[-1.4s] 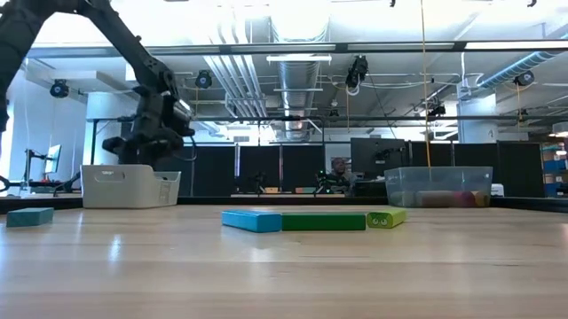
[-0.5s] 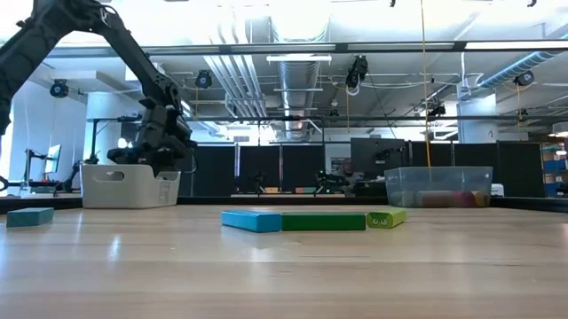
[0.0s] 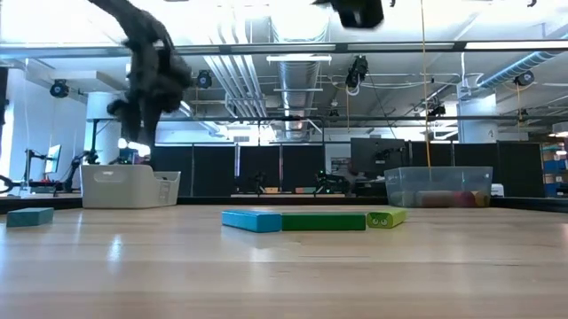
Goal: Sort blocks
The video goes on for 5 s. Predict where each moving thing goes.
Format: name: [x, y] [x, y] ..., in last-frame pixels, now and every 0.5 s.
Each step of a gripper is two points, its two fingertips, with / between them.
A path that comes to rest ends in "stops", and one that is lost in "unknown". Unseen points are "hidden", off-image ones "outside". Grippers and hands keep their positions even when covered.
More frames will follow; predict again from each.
teal block: [30, 216] [30, 216] [30, 216] [31, 216] [34, 217] [37, 217] [24, 111] hidden hidden hidden hidden
left gripper: [130, 145]/[151, 148] [102, 147]/[127, 141] [75, 149]/[104, 133] [51, 157]/[83, 136] [39, 186]/[72, 175] [26, 216]/[61, 215] [5, 119]/[24, 112] outside outside outside outside
right gripper: [297, 0]/[313, 4] [255, 24]/[280, 36] [212, 47]/[247, 69] [178, 66]/[221, 95] outside outside outside outside outside outside outside

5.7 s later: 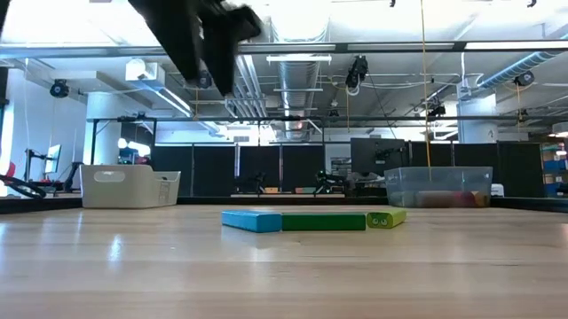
blue block: [251, 221] [251, 221] [250, 221] [232, 203] [160, 117] hidden hidden hidden hidden hidden hidden
left gripper: [193, 86]/[225, 97] [218, 160]/[261, 162] [214, 219]/[252, 216] [198, 209]/[222, 206] [129, 116]/[153, 114] outside outside outside outside outside outside
right gripper: outside outside outside outside outside [322, 0]/[347, 12] [319, 0]/[345, 13] [328, 0]/[353, 16] [350, 0]/[376, 24] [357, 0]/[383, 25] [385, 0]/[411, 14]

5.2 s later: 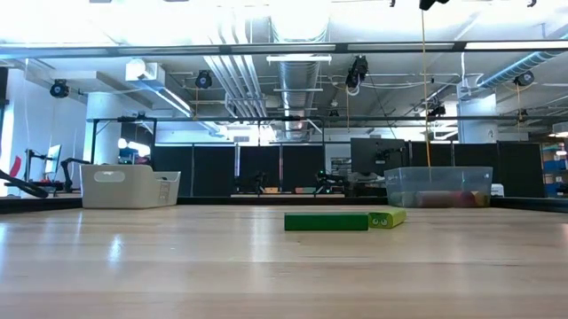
dark green block: [327, 222] [327, 222] [327, 222] [326, 222] [315, 182] [249, 44] hidden hidden hidden hidden hidden
left gripper: outside [278, 55]/[289, 38] [316, 141]/[325, 133] [325, 208]/[330, 204] [292, 187]/[294, 185] [221, 49]/[228, 51] outside outside outside outside outside

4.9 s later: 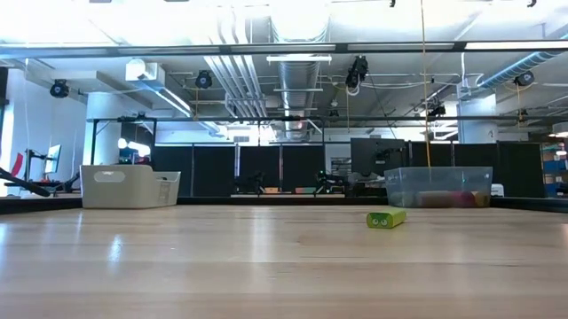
lime green block with eyes: [386, 218] [386, 218] [386, 218] [386, 218] [377, 218] [347, 210] [217, 50] hidden hidden hidden hidden
left gripper: outside [106, 36]/[108, 3] [196, 87]/[218, 61] [348, 172]/[402, 158] [348, 218]/[400, 222] [337, 209]/[364, 216] [209, 61]/[230, 54] outside outside outside outside

